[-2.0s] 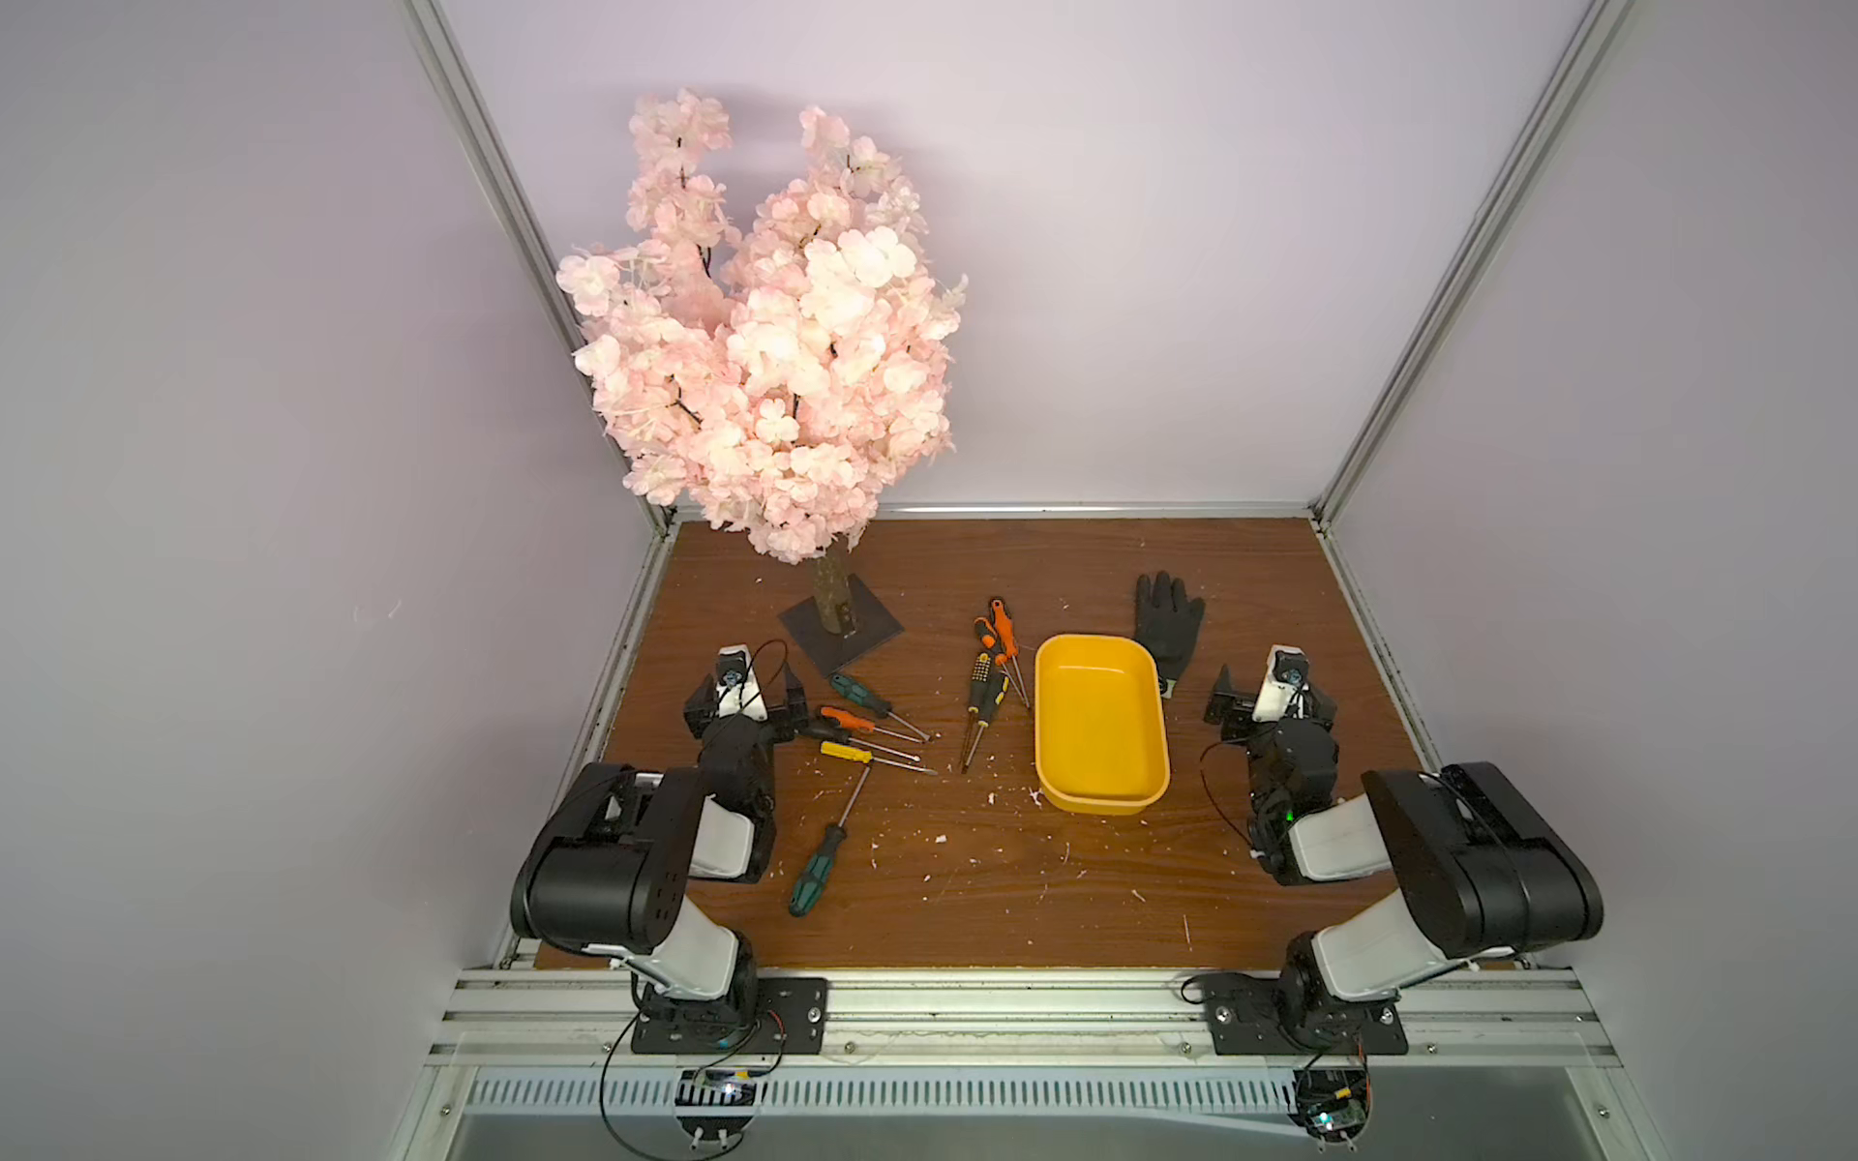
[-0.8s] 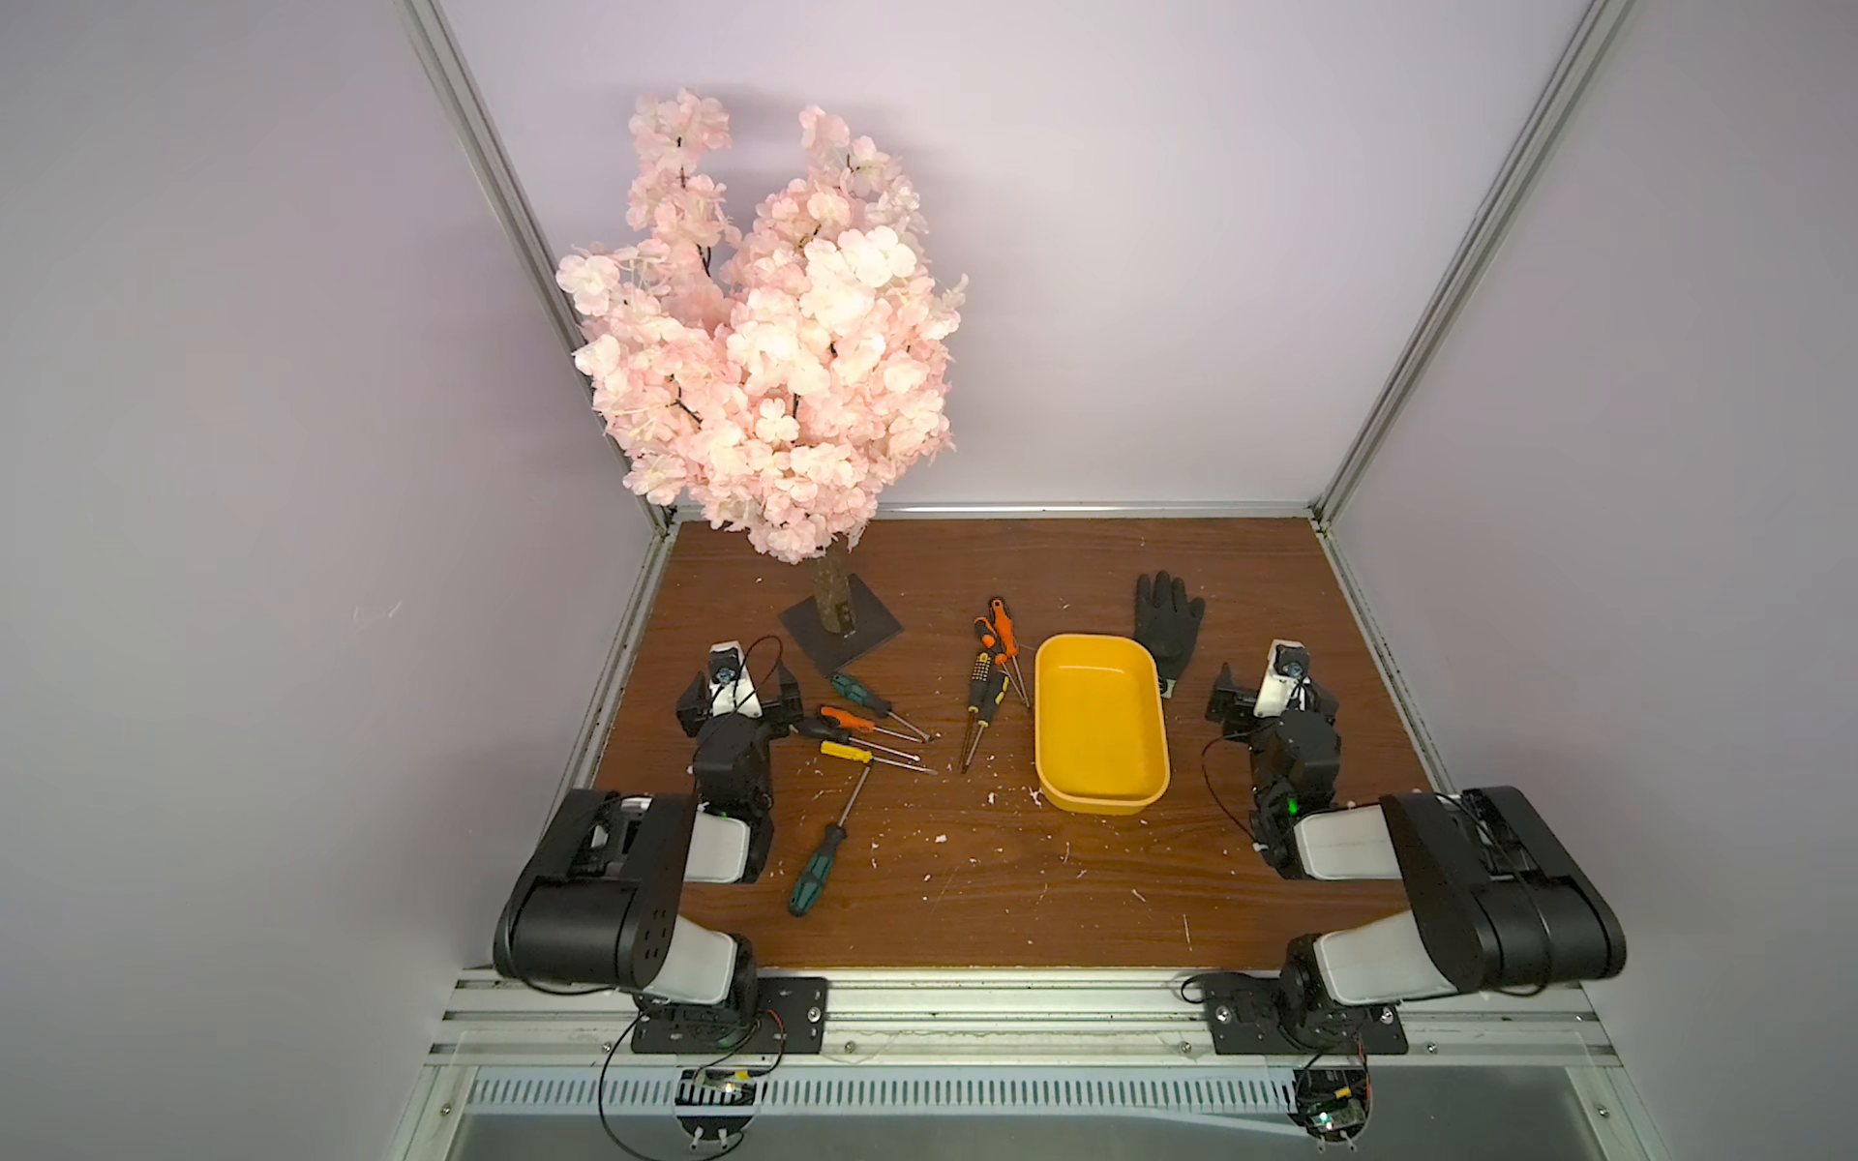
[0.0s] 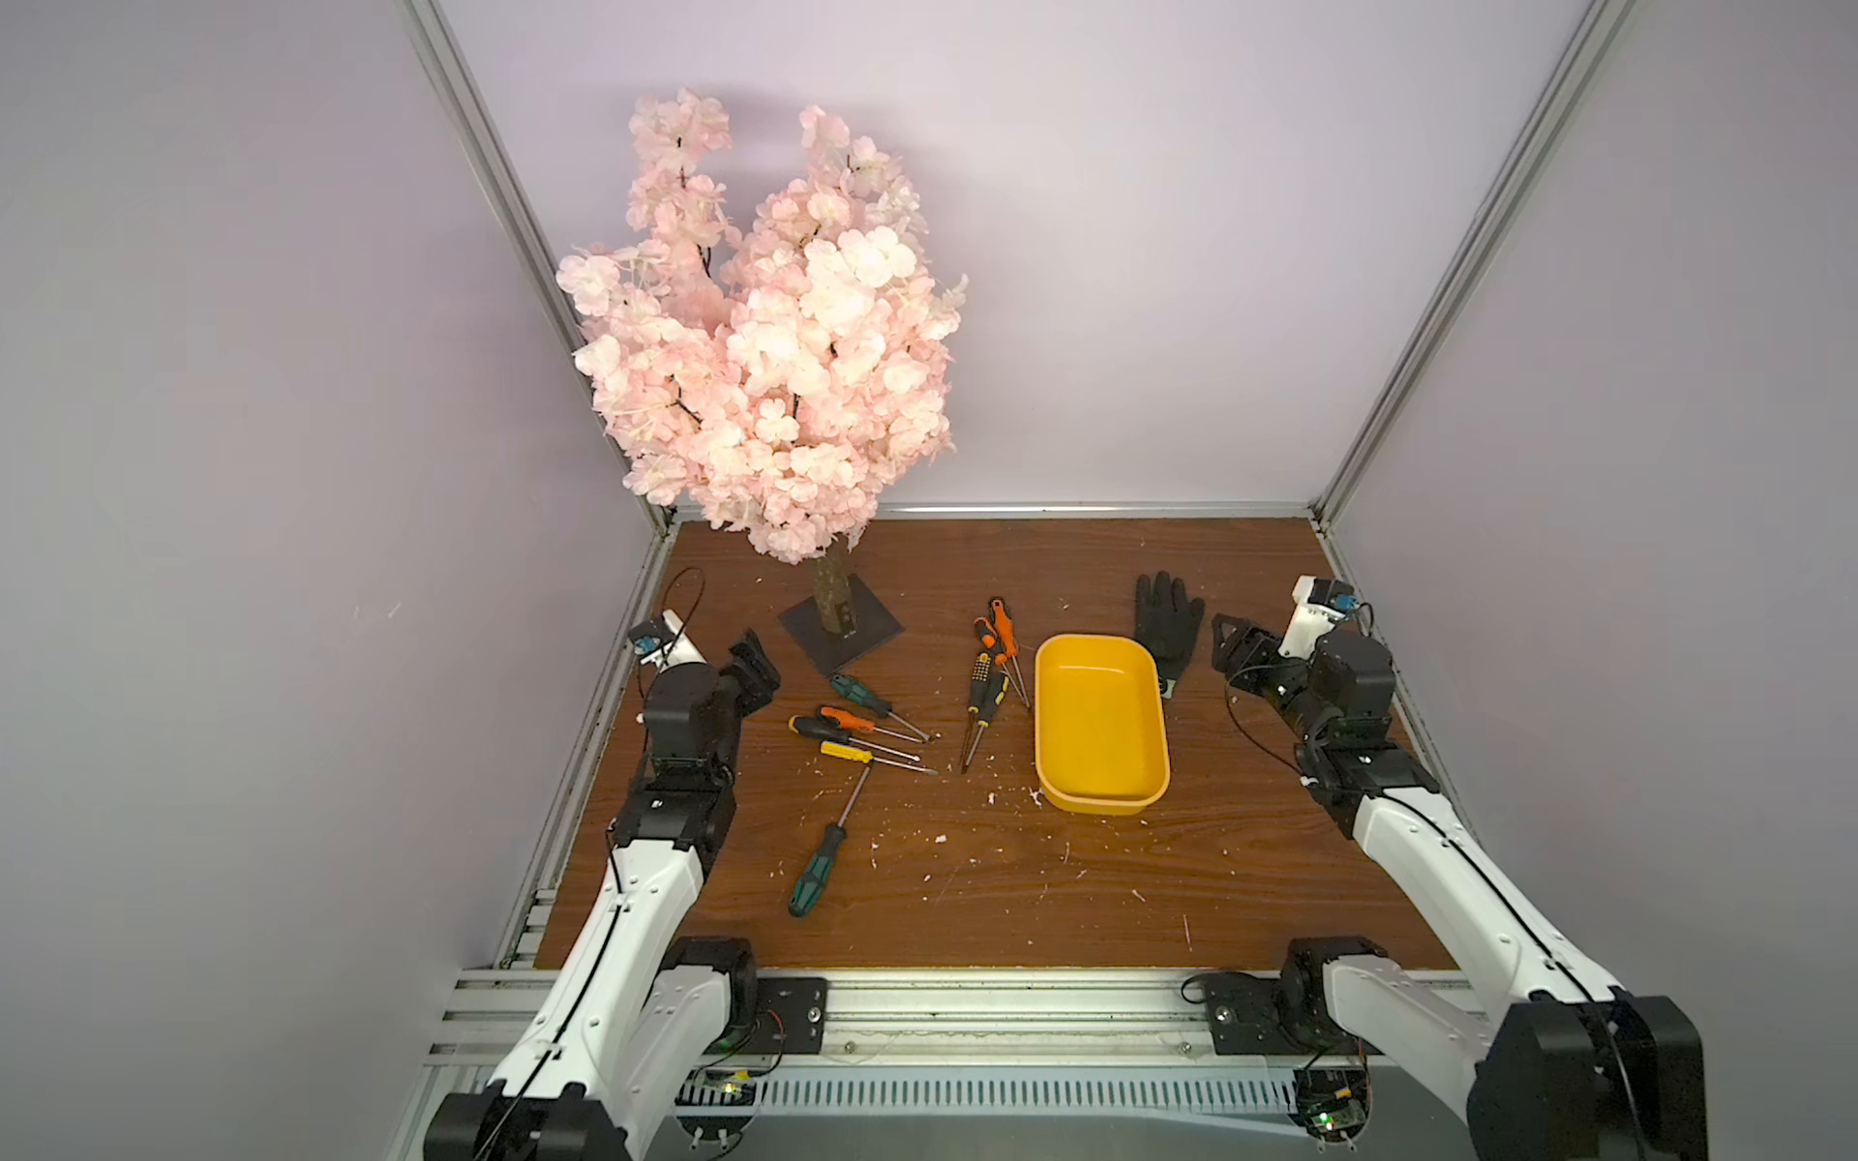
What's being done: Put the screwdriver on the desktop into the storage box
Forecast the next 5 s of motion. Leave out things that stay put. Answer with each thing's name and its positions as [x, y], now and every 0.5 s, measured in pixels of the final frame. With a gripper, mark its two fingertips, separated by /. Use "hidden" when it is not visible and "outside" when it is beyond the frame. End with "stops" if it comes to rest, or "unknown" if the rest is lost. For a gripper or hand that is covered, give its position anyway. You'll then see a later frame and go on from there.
large green-handled screwdriver: [827, 850] [827, 850] [827, 850] [827, 850] [830, 853] [848, 821] [966, 734] [1022, 720] [1034, 734] stops
yellow-handled screwdriver: [868, 758] [868, 758] [868, 758] [868, 758] [845, 752] [807, 746] stops
robot's left gripper: [704, 660]/[750, 631] [769, 759]/[808, 729] [804, 814]/[843, 786] [802, 860]/[845, 830] [806, 880]/[841, 859] [833, 842]/[852, 834] [968, 734]/[985, 734] [1017, 741]/[1030, 743] [1026, 753]/[1038, 755] stops
robot's right gripper: [1219, 616]/[1257, 632] [1182, 653]/[1219, 667] [1152, 672]/[1190, 683] [1141, 683]/[1179, 692] [1138, 684]/[1175, 693] [1136, 681]/[1173, 689] [1090, 683]/[1128, 666] [1058, 740]/[1082, 688] [1046, 737]/[1057, 687] [1034, 735]/[1039, 695] [1034, 736]/[1035, 713]

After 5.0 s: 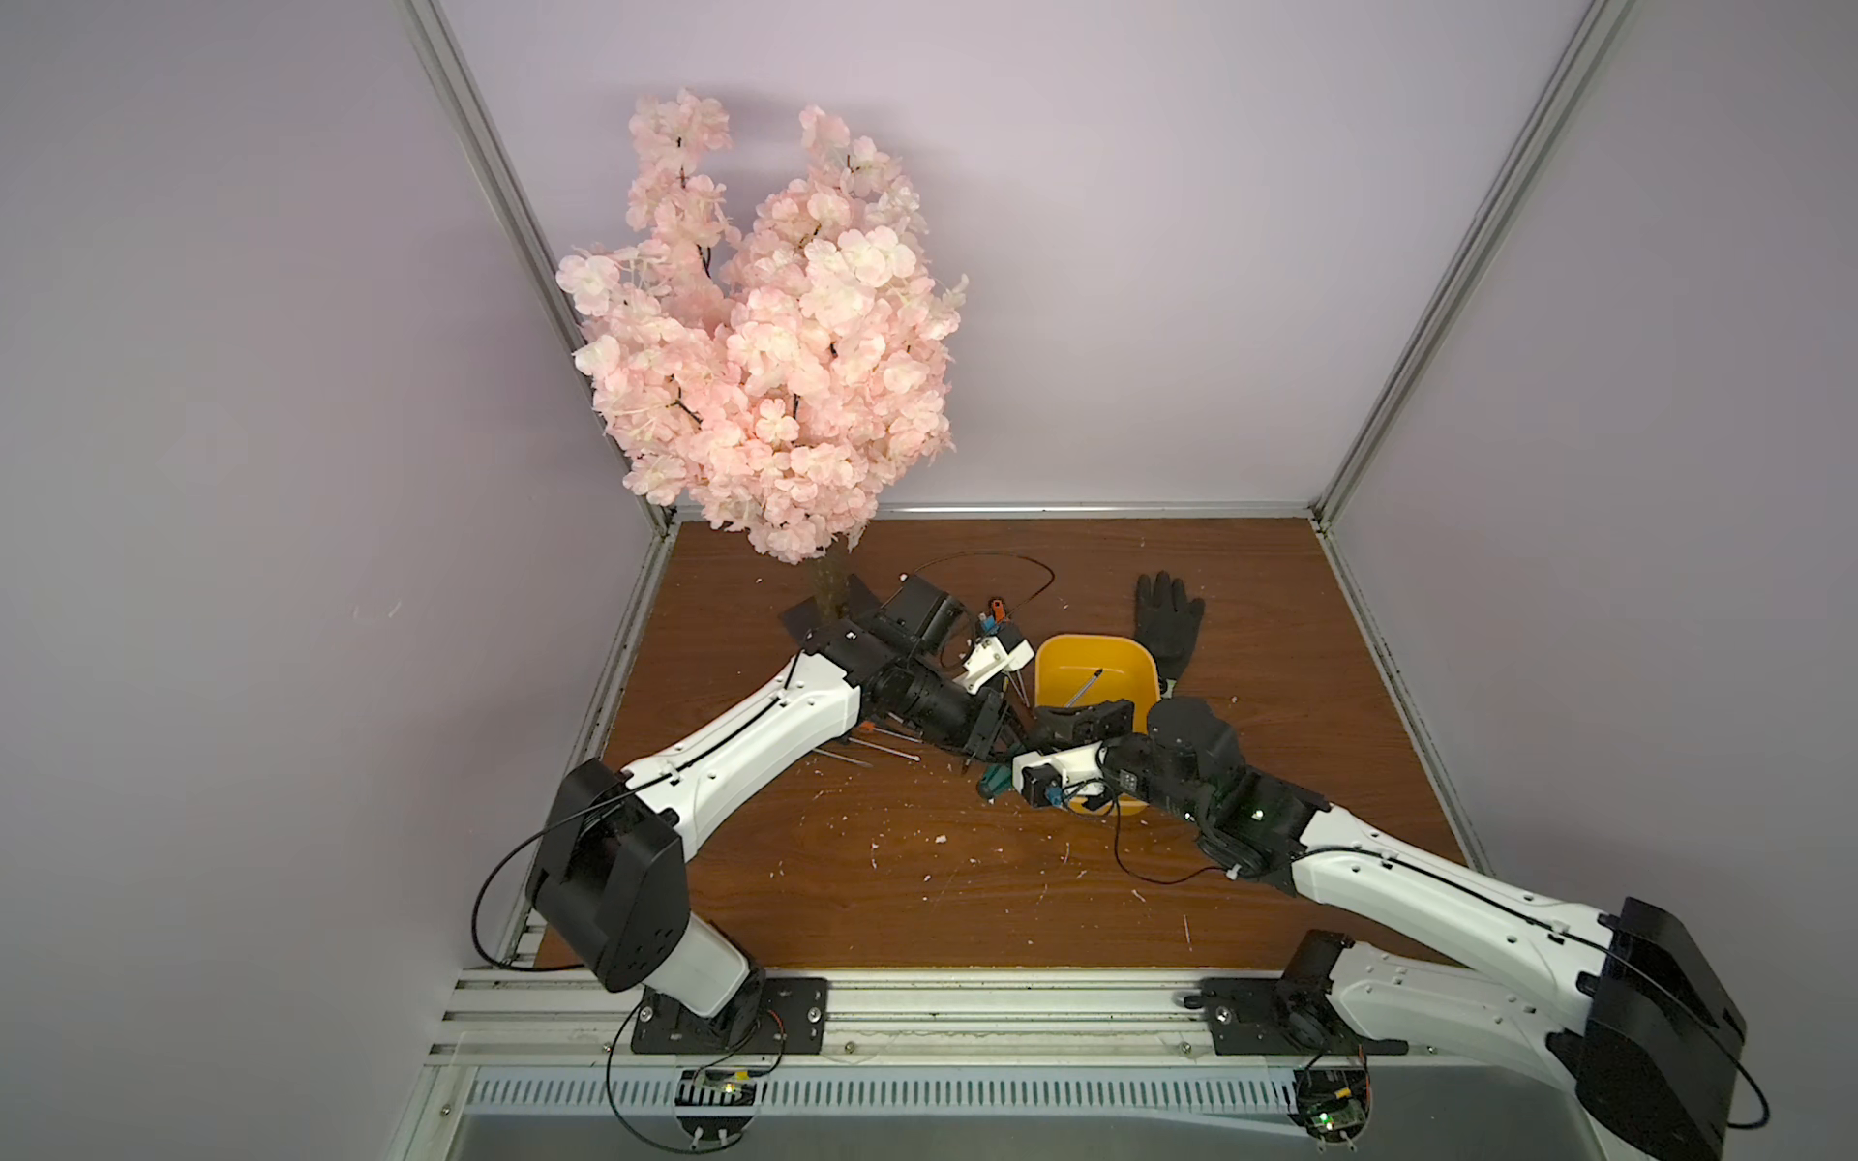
large green-handled screwdriver: [1034, 740] [1036, 731] [1057, 685] [1092, 682] [1074, 703] [1052, 705] stops
robot's left gripper: [1024, 758]/[1039, 760] [944, 683]/[978, 682] [876, 713]/[915, 703] [877, 730]/[914, 716] [875, 736]/[911, 721] [877, 735]/[913, 719] [880, 738]/[916, 722] [903, 733]/[936, 721] [948, 724]/[978, 715] [967, 706]/[994, 699] [914, 734]/[946, 726]
robot's right gripper: [1034, 736]/[1035, 713] [1043, 725]/[1050, 703] [1057, 697]/[1073, 685] [1077, 680]/[1092, 686] [1060, 716]/[1073, 725] [1040, 704]/[1061, 718] [1041, 694]/[1063, 707] [1061, 683]/[1083, 689] [1070, 669]/[1094, 671] [1071, 656]/[1096, 655] [996, 584]/[1017, 582]

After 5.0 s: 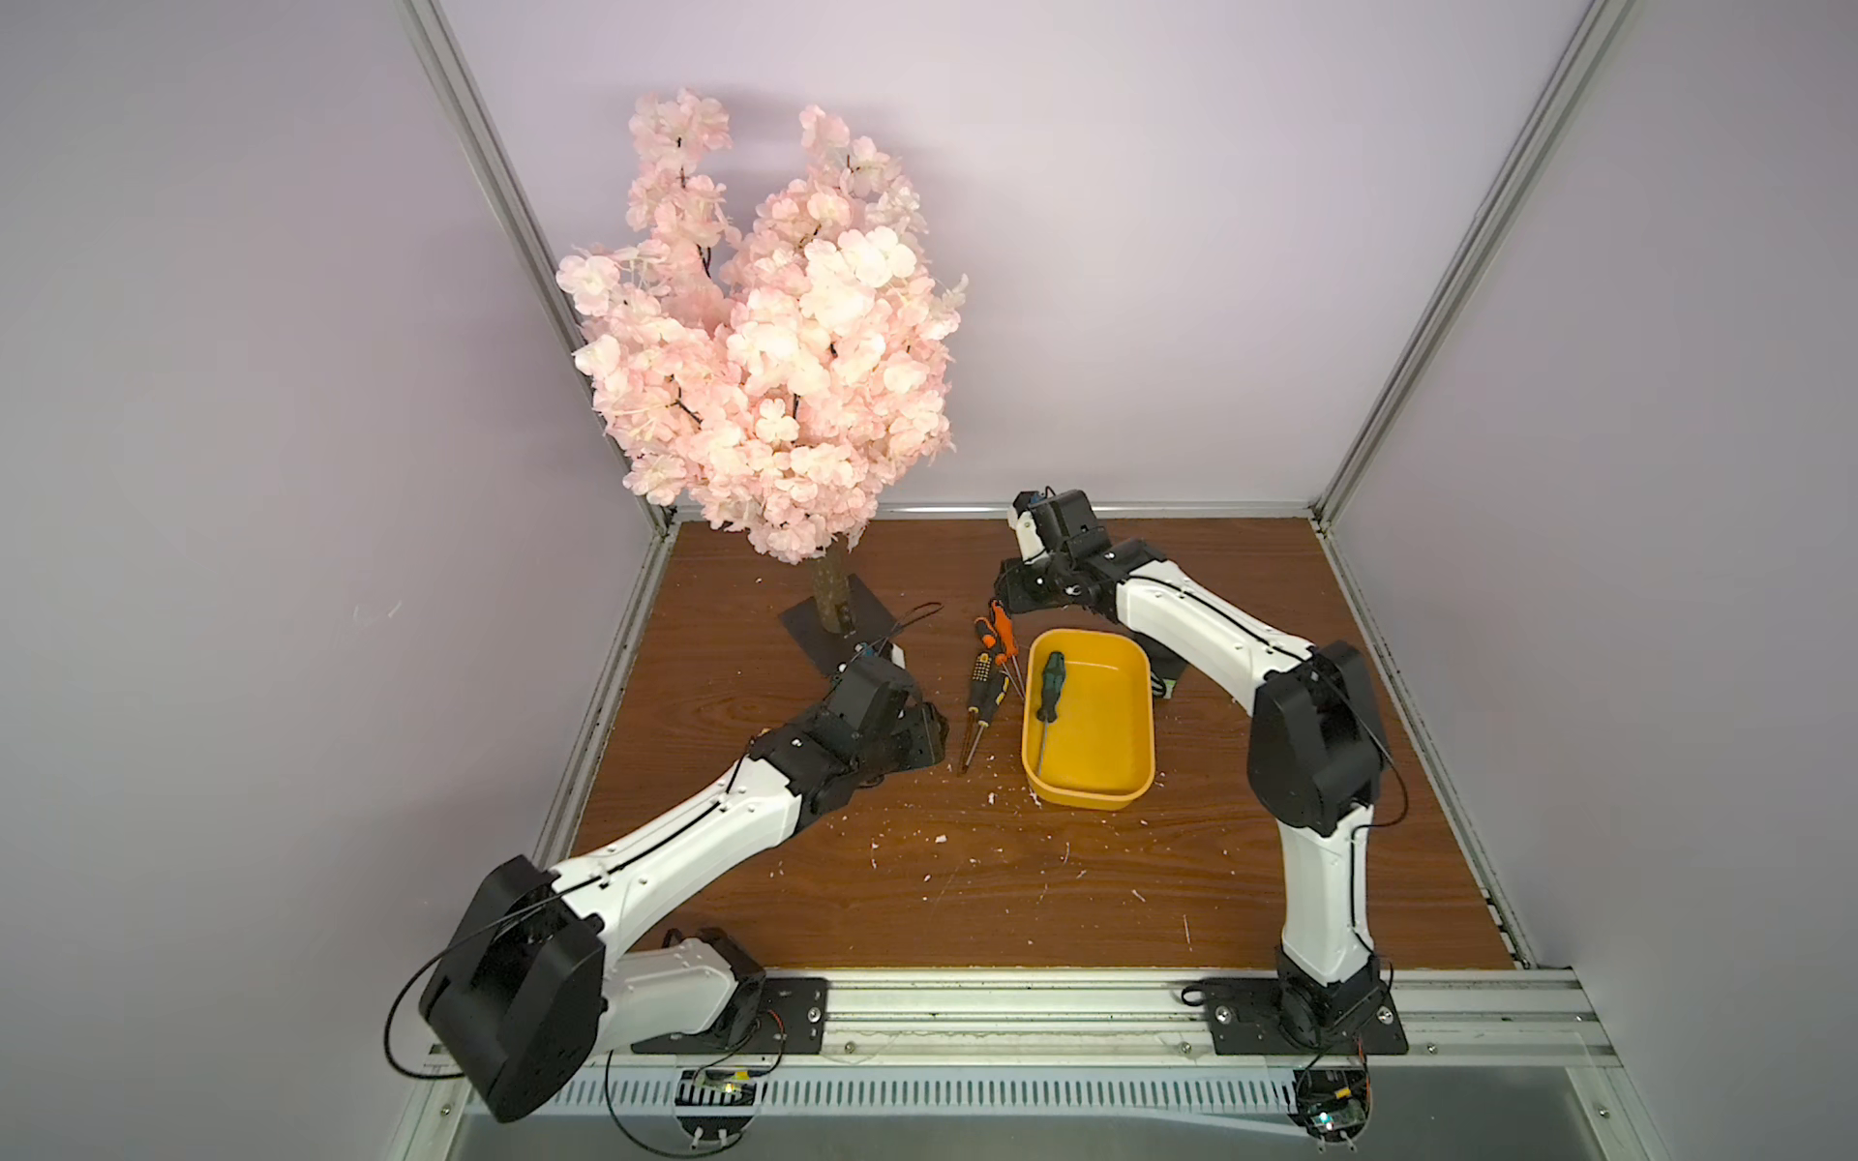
orange-handled screwdriver: [1007, 639] [1007, 639] [1008, 639] [1010, 641] [1010, 636] [1008, 595] [1029, 606] [1077, 699] [1082, 708] stops
robot's left gripper: [917, 733]/[948, 725] [886, 744]/[920, 736] [879, 752]/[913, 745] [870, 755]/[904, 746] [870, 756]/[904, 747] [875, 758]/[910, 750] [892, 747]/[926, 741] [914, 735]/[948, 730] stops
robot's right gripper: [999, 585]/[1020, 583] [986, 601]/[1006, 598] [989, 614]/[1013, 610] [993, 619]/[1011, 616] [992, 617]/[1010, 615] [991, 562]/[1010, 561] [1011, 559]/[1030, 560] [1070, 645]/[1089, 649] [1083, 647]/[1101, 655] [1079, 675]/[1096, 682] [1071, 670]/[1097, 681]

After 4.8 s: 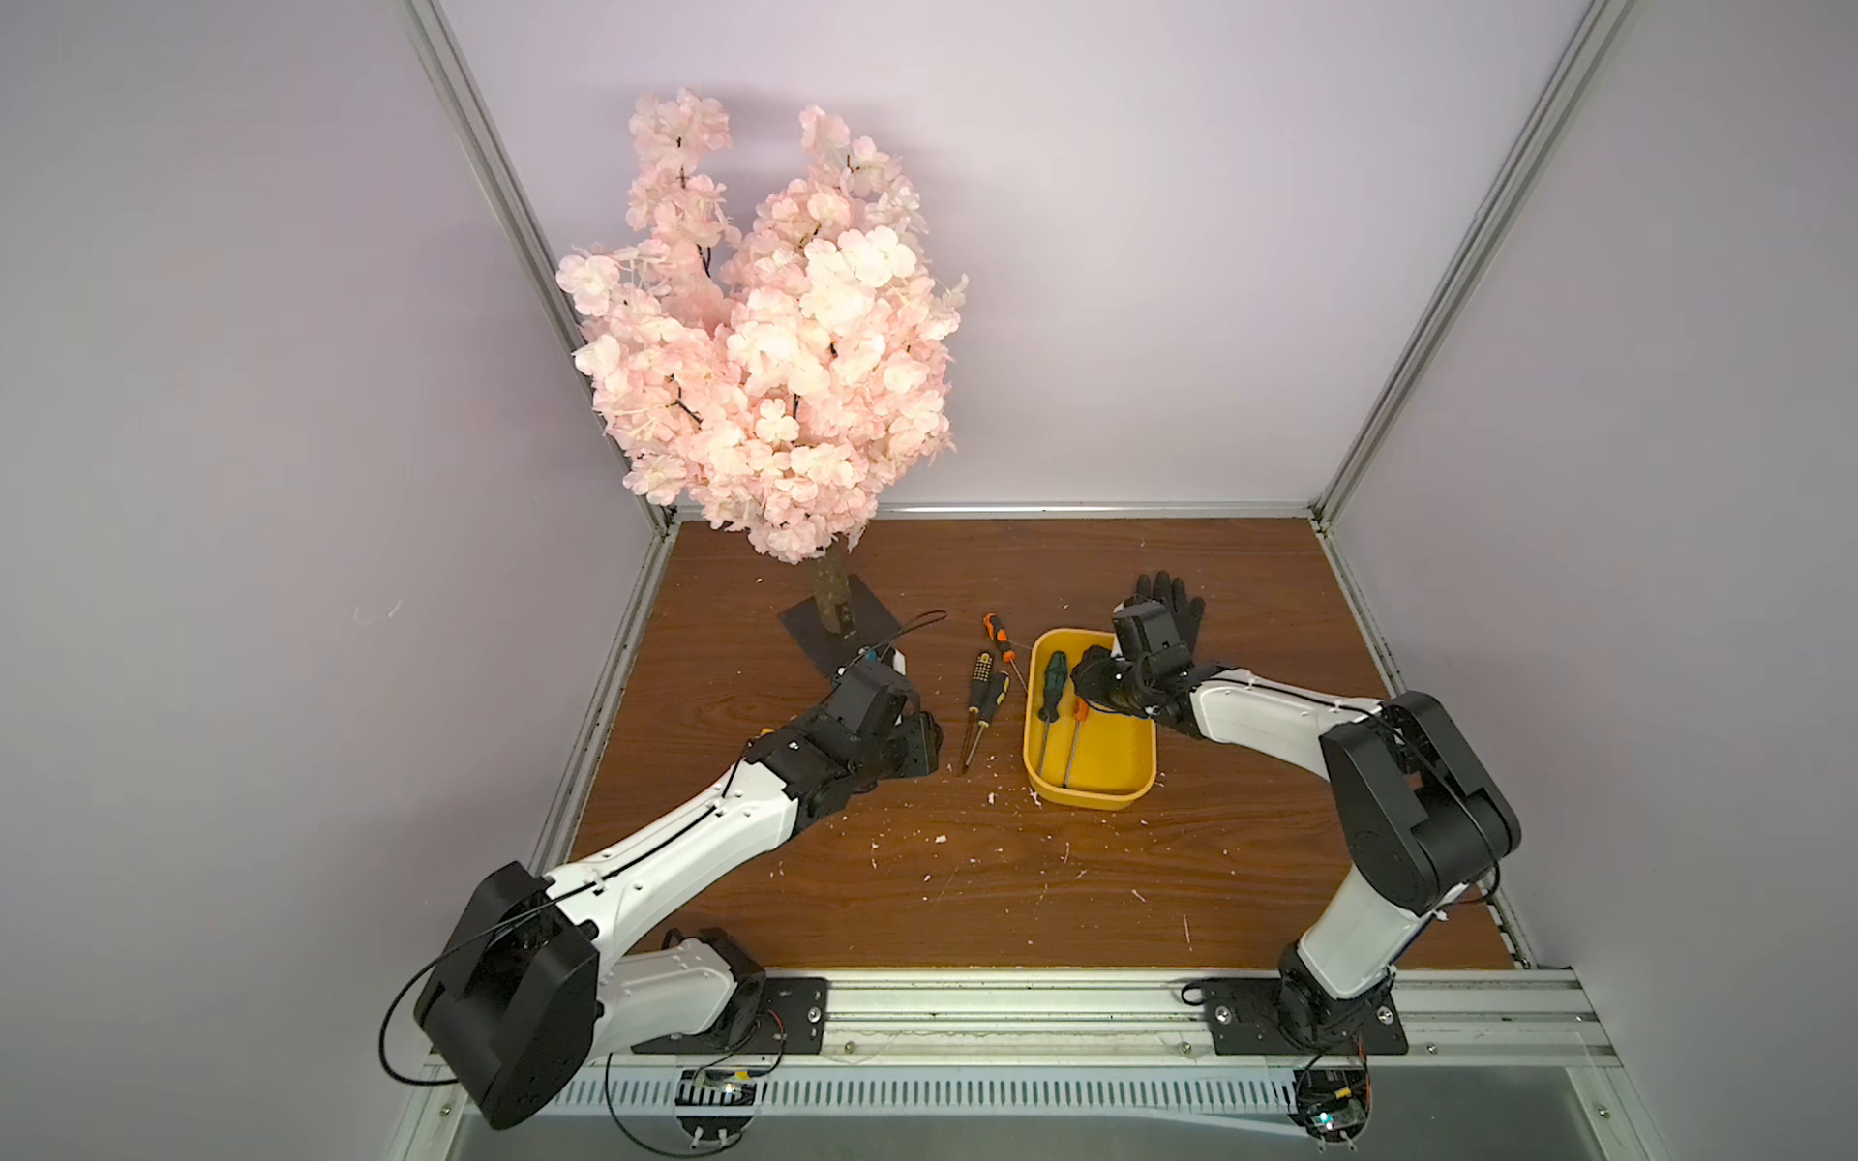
small orange and black screwdriver: [1004, 647] [1004, 647] [1004, 647] [1004, 647] [1004, 647] [1004, 647] [1004, 647] [1004, 647] [1007, 641] [1005, 585] [1036, 594]
robot's left gripper: [909, 739]/[942, 734] [909, 738]/[942, 733] [915, 727]/[950, 722] [914, 713]/[950, 709] [886, 721]/[923, 715] [873, 729]/[910, 721] [869, 732]/[905, 723] [869, 732]/[905, 723] [872, 733]/[909, 724] [884, 732]/[920, 723] [906, 715]/[942, 708]
robot's right gripper: [1075, 672]/[1094, 680] [1072, 662]/[1097, 672] [1070, 633]/[1096, 639] [1016, 595]/[1042, 594] [986, 579]/[1011, 576] [984, 609]/[1008, 605] [978, 622]/[1001, 618] [981, 628]/[997, 624] [987, 616]/[1002, 612] [984, 552]/[1000, 550] [1012, 542]/[1029, 542]

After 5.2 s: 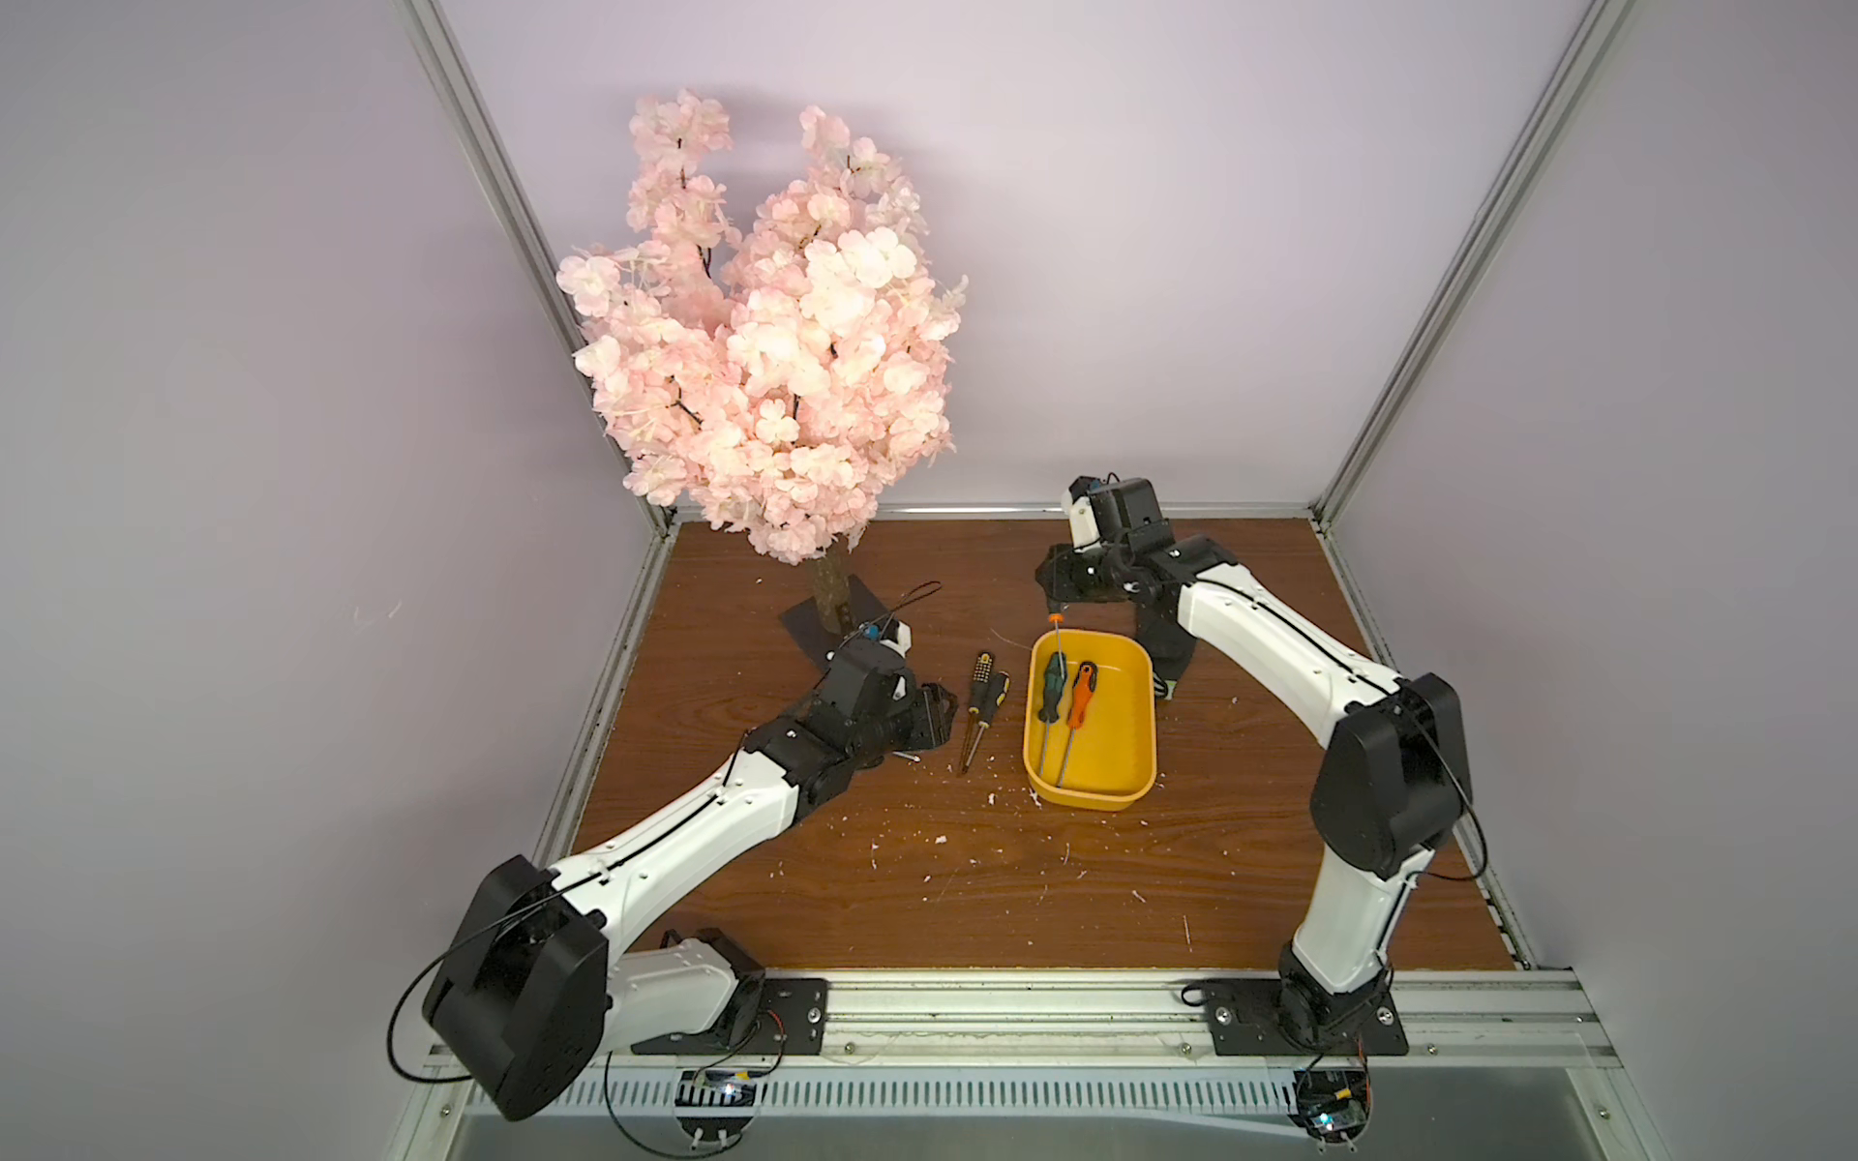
small orange and black screwdriver: [1057, 615] [1097, 685] [1104, 711] [1106, 717] [1106, 723] stops
robot's left gripper: [922, 707]/[958, 702] [941, 707]/[977, 703] [940, 706]/[976, 702] [939, 705]/[975, 701] [936, 707]/[972, 703] [932, 711]/[968, 707] [935, 712]/[971, 708] [947, 699]/[981, 695] [958, 686]/[988, 684] stops
robot's right gripper: [1040, 570]/[1056, 571] [1082, 637]/[1098, 640] [1102, 670]/[1118, 676] [1102, 678]/[1118, 684] [1096, 678]/[1120, 687] [1094, 666]/[1119, 675] [1093, 651]/[1116, 657] [1109, 673]/[1133, 677] [1127, 687]/[1151, 691] [1139, 703]/[1164, 707] [1148, 714]/[1174, 719]

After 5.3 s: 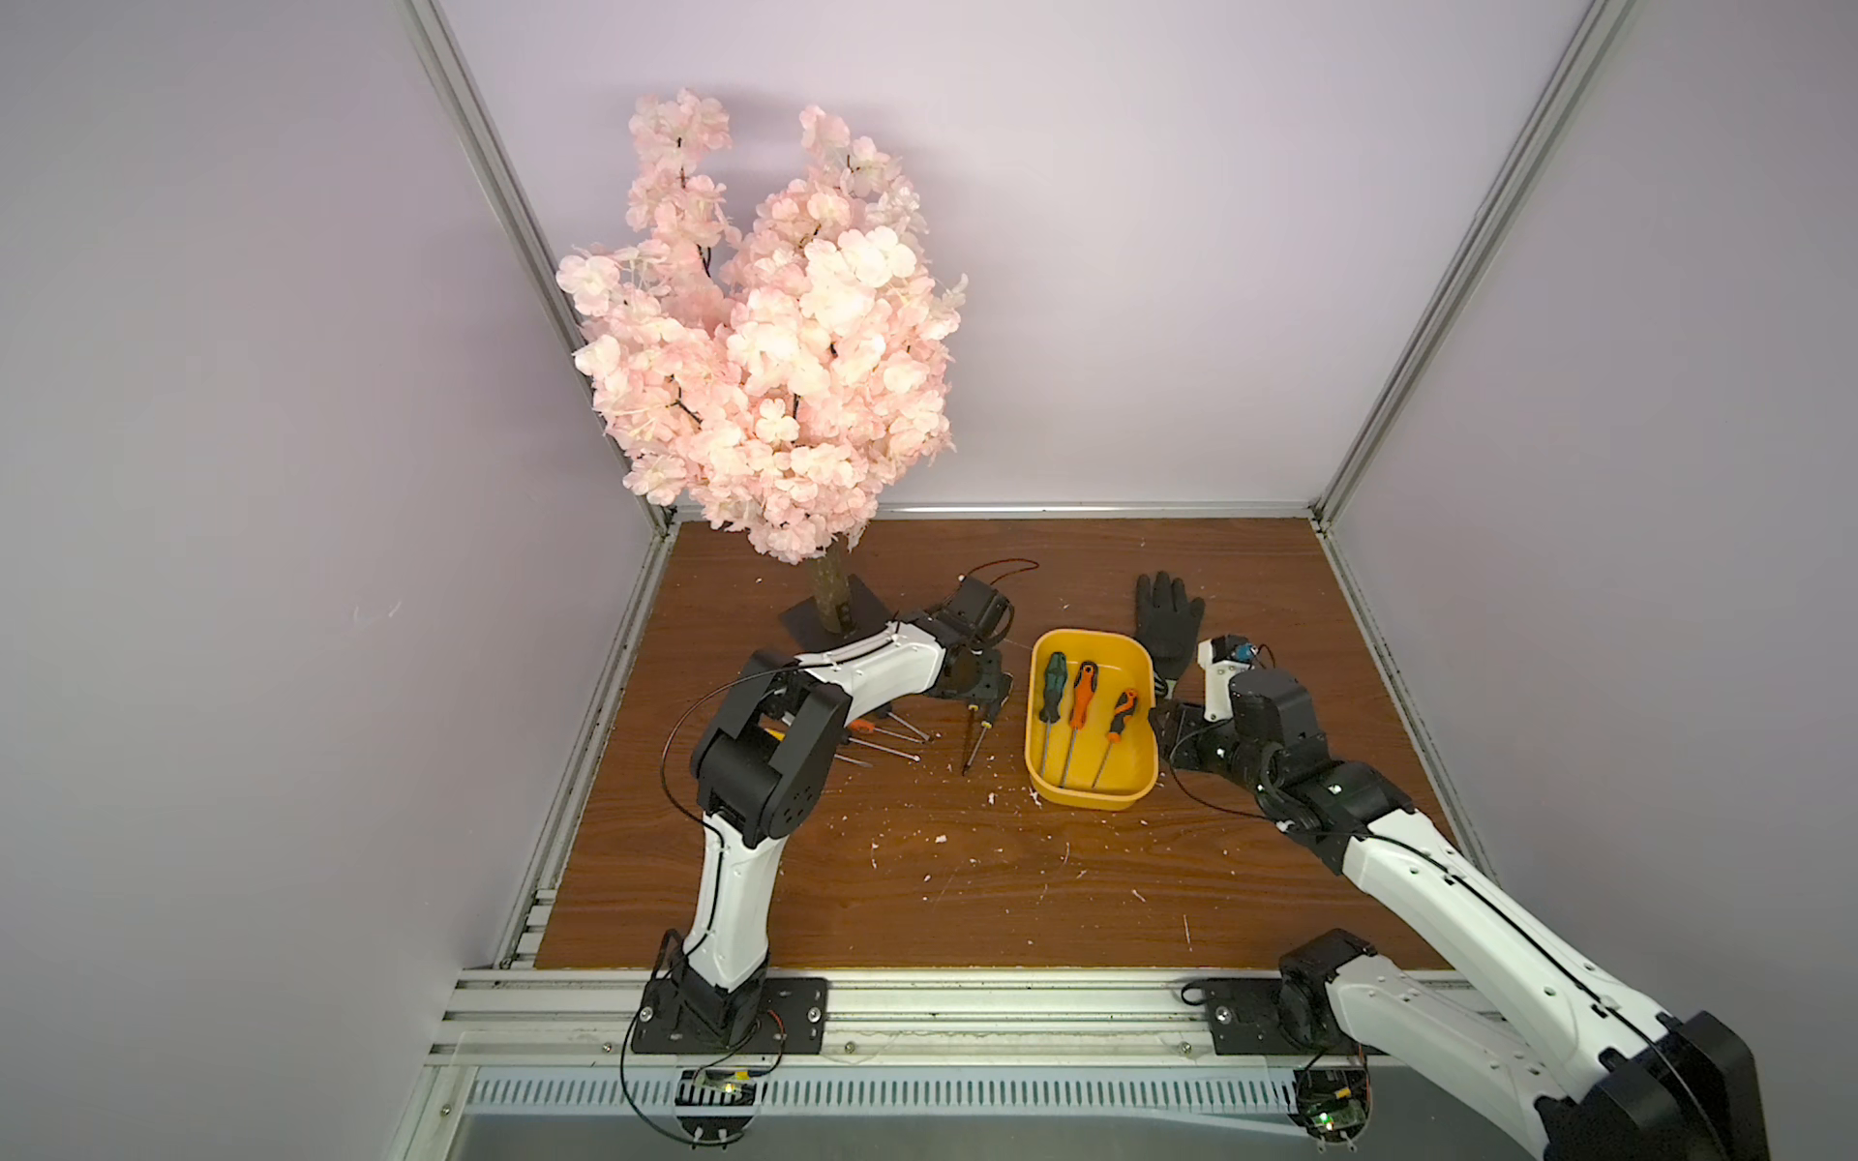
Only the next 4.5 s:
black-handled screwdriver: [972, 700] [970, 702] [972, 659] [1003, 659] [1060, 688] [1099, 713] stops
robot's left gripper: [961, 683]/[989, 683] [966, 683]/[981, 684] [974, 648]/[990, 647] [1010, 638]/[1026, 638] [1074, 644]/[1090, 644] [1103, 686]/[1118, 687] [1100, 689]/[1119, 690] [1099, 680]/[1124, 681] [1081, 668]/[1107, 670] [1006, 663]/[1032, 663]
robot's right gripper: [1151, 712]/[1176, 716] [1154, 712]/[1180, 716] [1155, 709]/[1182, 714] [1161, 712]/[1187, 717] [1167, 710]/[1194, 716] [1187, 710]/[1215, 716] [1190, 713]/[1218, 720] [1186, 714]/[1214, 720] [1172, 715]/[1200, 721] [1155, 707]/[1181, 712]

